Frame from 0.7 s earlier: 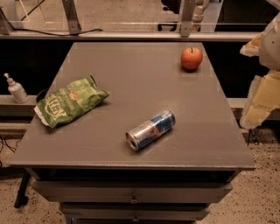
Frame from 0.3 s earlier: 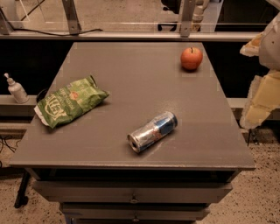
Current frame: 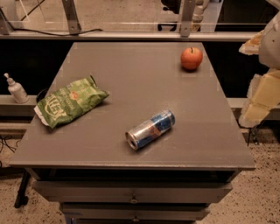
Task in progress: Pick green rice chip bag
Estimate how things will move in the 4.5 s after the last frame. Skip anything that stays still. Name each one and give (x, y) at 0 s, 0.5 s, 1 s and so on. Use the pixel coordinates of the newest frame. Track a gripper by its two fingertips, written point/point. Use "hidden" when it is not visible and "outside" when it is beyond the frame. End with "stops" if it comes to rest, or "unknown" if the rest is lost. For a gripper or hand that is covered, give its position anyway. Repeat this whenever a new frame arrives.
green chip bag: (70, 102) (70, 102) (70, 102) (70, 102) (70, 102) (70, 102) (70, 102) (70, 102) (70, 100) (74, 96)
robot gripper: (244, 124)/(240, 50) (219, 115)/(217, 51) (173, 103)/(176, 51) (153, 100)/(158, 51) (133, 96)/(141, 51) (113, 97)/(123, 54) (91, 104)/(103, 64) (84, 111)/(96, 77) (86, 104)/(93, 86) (91, 91)/(93, 87)

